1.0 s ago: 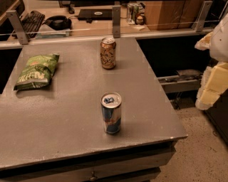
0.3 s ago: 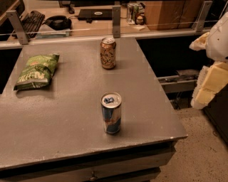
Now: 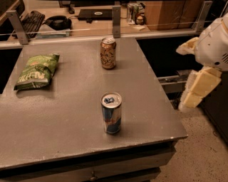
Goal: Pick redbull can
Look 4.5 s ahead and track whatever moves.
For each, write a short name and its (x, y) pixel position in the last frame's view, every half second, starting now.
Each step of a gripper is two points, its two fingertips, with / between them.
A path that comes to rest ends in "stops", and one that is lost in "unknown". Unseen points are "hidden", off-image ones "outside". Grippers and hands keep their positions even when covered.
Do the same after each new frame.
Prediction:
blue and silver Red Bull can: (112, 113) (112, 113) (112, 113) (112, 113) (112, 113) (115, 109) (119, 105) (126, 86) (134, 68) (134, 60)
robot gripper: (177, 51)/(182, 109) (154, 60)/(161, 119) (135, 69)/(142, 128) (116, 77)/(123, 137) (103, 80)/(109, 140) (103, 85)/(106, 130) (104, 91)/(104, 119) (111, 75)/(110, 98) (118, 59)/(117, 77) (119, 50)/(117, 70)

